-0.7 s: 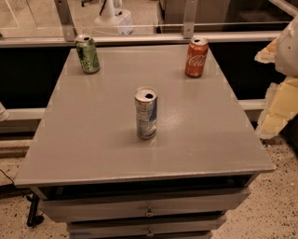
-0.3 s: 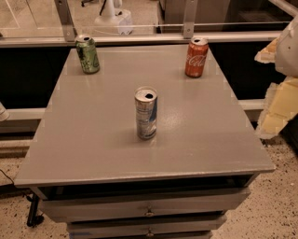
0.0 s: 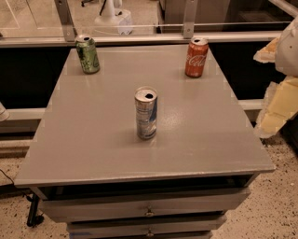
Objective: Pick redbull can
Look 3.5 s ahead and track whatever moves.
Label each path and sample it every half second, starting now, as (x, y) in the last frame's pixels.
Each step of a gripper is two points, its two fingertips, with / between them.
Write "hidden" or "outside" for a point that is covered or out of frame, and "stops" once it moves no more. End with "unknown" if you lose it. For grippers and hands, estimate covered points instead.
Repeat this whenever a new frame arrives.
silver and blue Red Bull can: (146, 113) (146, 113) (146, 113) (146, 113) (146, 113) (149, 110) (156, 102) (162, 97)
robot gripper: (258, 134)/(255, 57) (233, 135)/(236, 68) (198, 134)/(209, 76) (160, 134)/(178, 83) (136, 137)/(156, 91) (128, 132)/(145, 95) (140, 113)/(150, 90) (148, 101)/(153, 86)

